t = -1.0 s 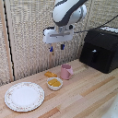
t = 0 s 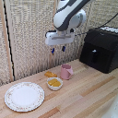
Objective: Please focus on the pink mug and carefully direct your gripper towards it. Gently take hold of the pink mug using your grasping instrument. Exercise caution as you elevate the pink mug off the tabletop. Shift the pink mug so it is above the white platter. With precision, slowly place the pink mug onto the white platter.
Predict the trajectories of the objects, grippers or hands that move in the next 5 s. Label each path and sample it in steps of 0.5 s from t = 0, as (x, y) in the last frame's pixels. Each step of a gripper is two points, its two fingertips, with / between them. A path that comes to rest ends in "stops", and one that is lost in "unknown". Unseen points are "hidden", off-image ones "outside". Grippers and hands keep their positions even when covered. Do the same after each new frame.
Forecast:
pink mug: (67, 72) (67, 72) (67, 72) (67, 72) (67, 72) (66, 72) (67, 71) (68, 71) (68, 66) (64, 60) (55, 60)
gripper: (63, 51)/(54, 52) (72, 53)/(63, 54) (75, 56)/(66, 57) (76, 62)/(67, 63) (78, 67)/(69, 68) (77, 70)/(68, 72) (76, 70)/(70, 71) (73, 71)/(72, 71) (73, 66)/(72, 66) (69, 56)/(69, 56) (60, 53)/(59, 54)

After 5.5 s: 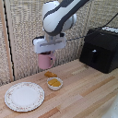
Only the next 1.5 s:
pink mug: (46, 60) (37, 72) (30, 82) (27, 88)
gripper: (50, 58)/(50, 58) (41, 69)/(41, 69) (35, 80)/(34, 80) (31, 86)/(31, 86)

